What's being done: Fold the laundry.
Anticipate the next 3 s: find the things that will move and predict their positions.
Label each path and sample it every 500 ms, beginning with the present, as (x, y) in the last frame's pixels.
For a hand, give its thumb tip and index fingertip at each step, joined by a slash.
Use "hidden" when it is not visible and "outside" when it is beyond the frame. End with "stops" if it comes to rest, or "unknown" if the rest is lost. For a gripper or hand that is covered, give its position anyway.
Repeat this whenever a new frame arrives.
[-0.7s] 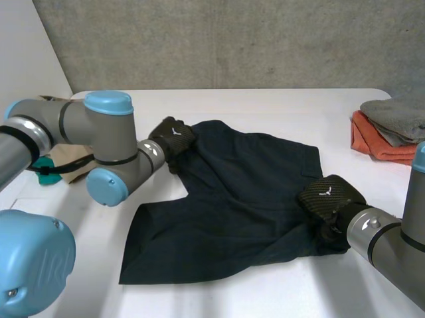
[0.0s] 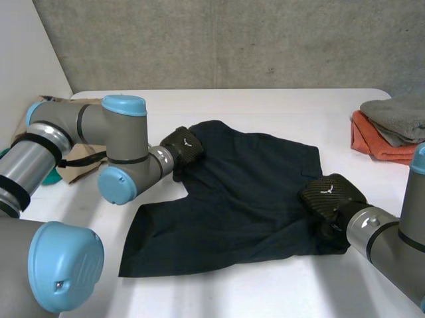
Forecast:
black shorts: (232, 204) (229, 203) (226, 202) (223, 201) (223, 199) (216, 201) (215, 192)
left hand: (177, 180)/(201, 157) (169, 175)/(194, 150) (161, 170)/(187, 144) (153, 165)/(181, 137) (152, 170)/(174, 149) (125, 171)/(147, 134) (140, 239)/(163, 195)
right hand: (318, 231)/(308, 213) (318, 231)/(307, 213) (317, 231)/(306, 212) (317, 231)/(305, 212) (319, 229)/(307, 211) (311, 230)/(298, 211) (301, 195)/(295, 178)

